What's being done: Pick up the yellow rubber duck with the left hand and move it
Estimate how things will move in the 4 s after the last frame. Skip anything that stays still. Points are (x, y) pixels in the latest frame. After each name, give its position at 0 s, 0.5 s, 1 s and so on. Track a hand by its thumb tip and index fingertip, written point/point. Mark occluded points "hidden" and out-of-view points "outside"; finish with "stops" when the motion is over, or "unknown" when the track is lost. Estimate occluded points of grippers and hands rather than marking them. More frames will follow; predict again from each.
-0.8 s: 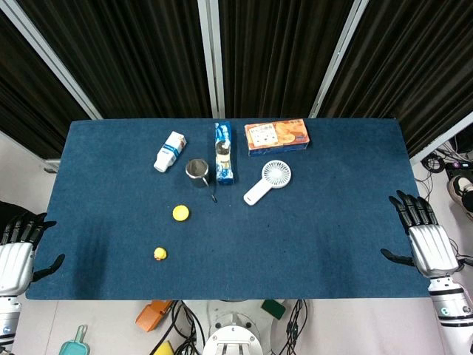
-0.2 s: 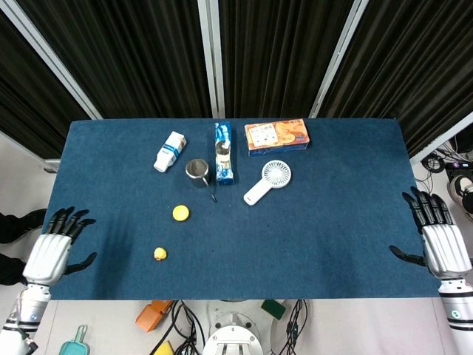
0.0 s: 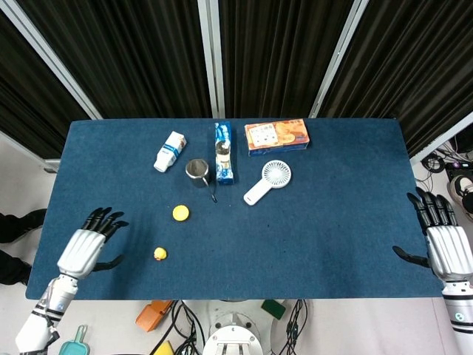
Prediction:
yellow rubber duck: (160, 254) (160, 254) (160, 254) (161, 253) (166, 237) (175, 217) (179, 212) stops
left robot hand: (122, 257)/(128, 223) (146, 265)/(154, 236) (152, 263)/(157, 242) (156, 260)/(160, 243) (163, 243)/(166, 229) (175, 223)/(178, 210) (179, 218)/(182, 204) (167, 216)/(170, 199) (152, 214)/(156, 191)

